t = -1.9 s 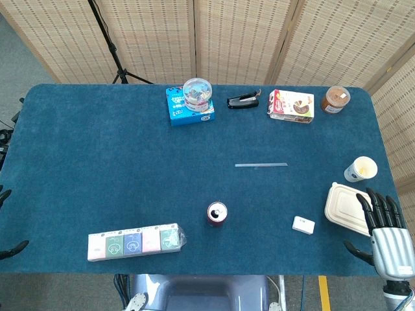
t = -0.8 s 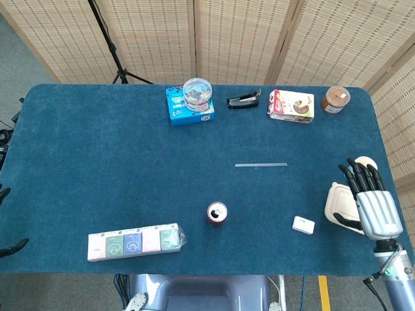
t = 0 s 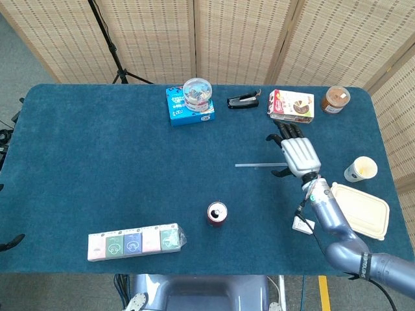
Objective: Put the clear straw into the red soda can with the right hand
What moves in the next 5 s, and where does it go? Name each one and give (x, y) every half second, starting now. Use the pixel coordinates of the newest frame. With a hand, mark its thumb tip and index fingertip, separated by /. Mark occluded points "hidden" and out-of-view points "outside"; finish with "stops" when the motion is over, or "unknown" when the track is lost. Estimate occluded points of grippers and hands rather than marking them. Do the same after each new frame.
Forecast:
right robot hand: (272, 172)/(267, 139) (249, 171)/(244, 146) (248, 173)/(244, 152) (247, 173)/(244, 156) (246, 169)/(243, 157) (246, 168)/(244, 159) (246, 168)/(245, 161) (247, 166)/(246, 161) (248, 166)/(247, 161) stops

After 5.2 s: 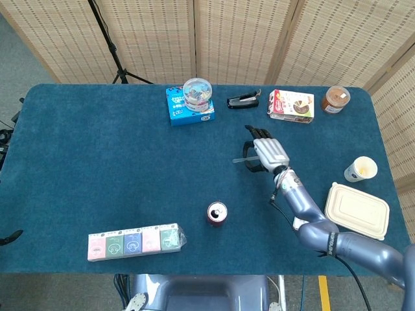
clear straw: (258, 157) (257, 163) (248, 185) (239, 194) (229, 204) (224, 201) (219, 204) (212, 206) (209, 206) stops
right robot hand: (246, 162)/(245, 157) (247, 165)/(246, 160) (242, 183)/(240, 177) (237, 191)/(235, 184) (228, 202)/(226, 194) (224, 199)/(222, 190) (218, 201)/(216, 194) (212, 204)/(210, 196) (207, 205)/(205, 198) stops

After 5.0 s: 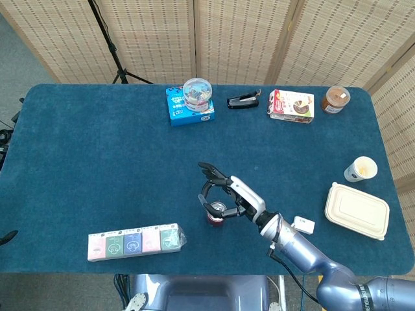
clear straw: (207, 205) (206, 205) (207, 204) (206, 205) (207, 208) (209, 211) (210, 213) (213, 213) stops
right robot hand: (205, 204)/(202, 197) (204, 204)/(202, 196) (205, 203)/(202, 196) (204, 204)/(202, 197) (206, 207)/(203, 201) (207, 210)/(205, 205) (209, 214)/(207, 208) (213, 212)/(209, 206) (218, 209)/(206, 199) (243, 202)/(232, 179) (293, 205)/(290, 157)

